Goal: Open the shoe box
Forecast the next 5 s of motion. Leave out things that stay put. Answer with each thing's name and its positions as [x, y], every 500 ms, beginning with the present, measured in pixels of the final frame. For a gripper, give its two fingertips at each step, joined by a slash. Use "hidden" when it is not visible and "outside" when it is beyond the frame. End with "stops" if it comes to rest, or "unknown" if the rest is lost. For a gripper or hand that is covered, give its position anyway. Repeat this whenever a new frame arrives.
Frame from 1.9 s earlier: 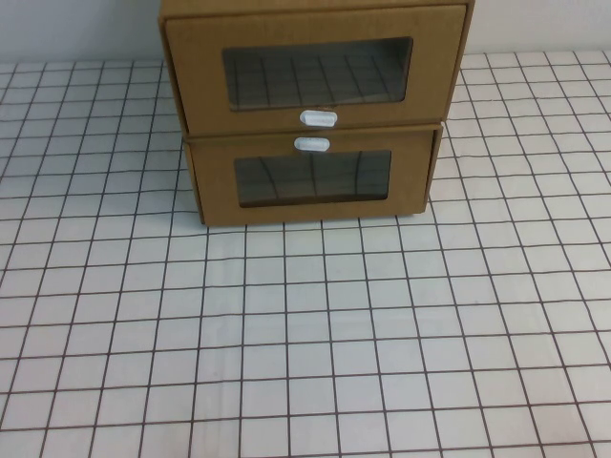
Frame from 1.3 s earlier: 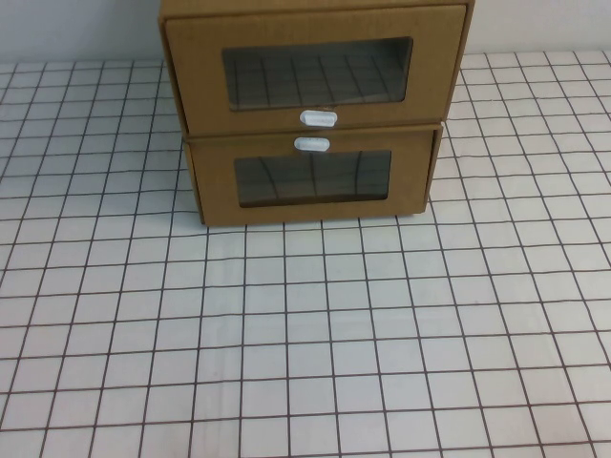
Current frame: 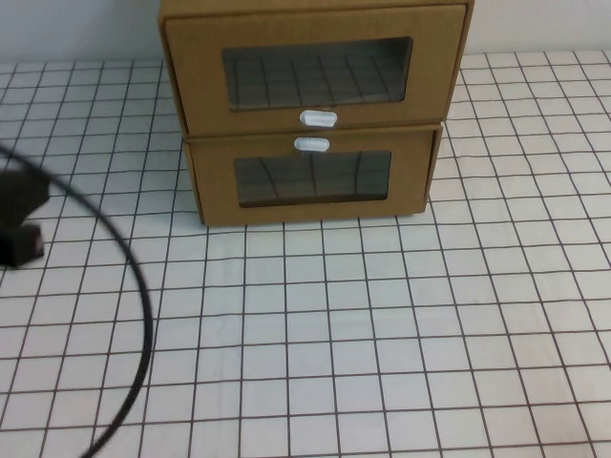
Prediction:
brown cardboard shoe box drawer with window: [317, 71] [317, 71] [317, 71] [317, 71] [317, 71] [317, 71] [317, 71] [317, 71] [319, 74] [321, 83] [321, 83]
left gripper: [46, 176]/[48, 193] outside outside outside outside outside outside outside outside [302, 1]/[296, 8] [302, 1]/[296, 8]
right gripper: outside outside outside outside outside outside [486, 257]/[491, 277] [387, 208]/[374, 229] [349, 157]/[331, 208] [327, 135]/[317, 170] [326, 130]/[317, 161]

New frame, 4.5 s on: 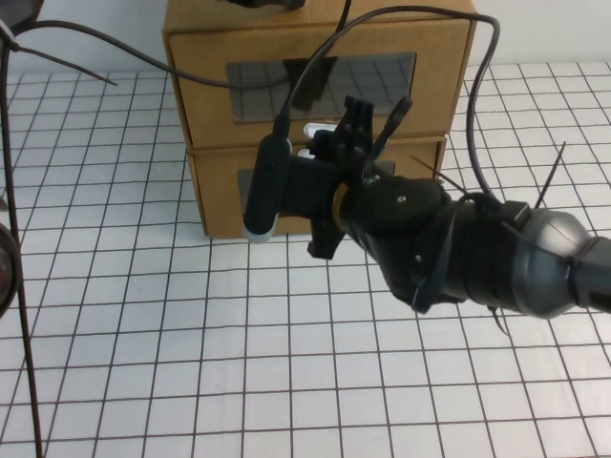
brown cardboard shoe box drawer with window: [321, 83] [321, 83] [321, 83] [321, 83] [321, 80] [321, 79] [324, 83] [335, 99] [343, 115] [345, 134] [350, 148]
right gripper: [327, 135]/[317, 170] [326, 130]/[317, 161] [325, 124]/[318, 153] [324, 118]/[318, 144] [322, 116]/[318, 134] [322, 116]/[319, 130] [327, 127]/[324, 140] [342, 163]/[339, 177] [351, 201]/[348, 215] [350, 241]/[347, 255] [357, 269]/[354, 283]

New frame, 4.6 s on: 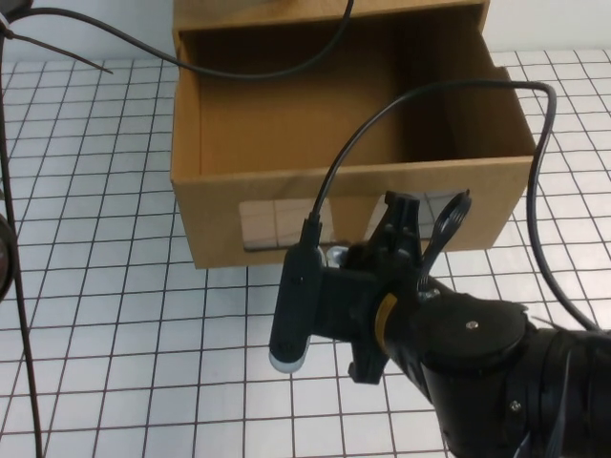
brown cardboard shoe box drawer with window: [346, 137] [351, 151] [355, 159] stops
right gripper: [349, 249]/[347, 263] [359, 274]/[355, 288] [377, 290]/[368, 312] [444, 214]/[439, 243] [516, 97]/[530, 121] outside outside outside outside outside outside

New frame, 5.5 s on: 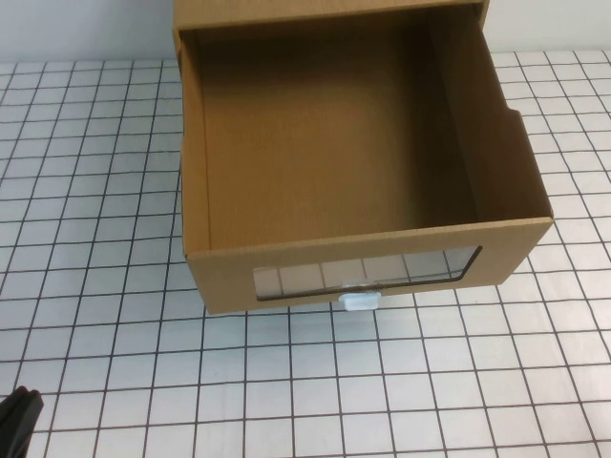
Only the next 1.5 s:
left gripper: [22, 387]/[38, 392] [7, 380]/[23, 385] outside outside

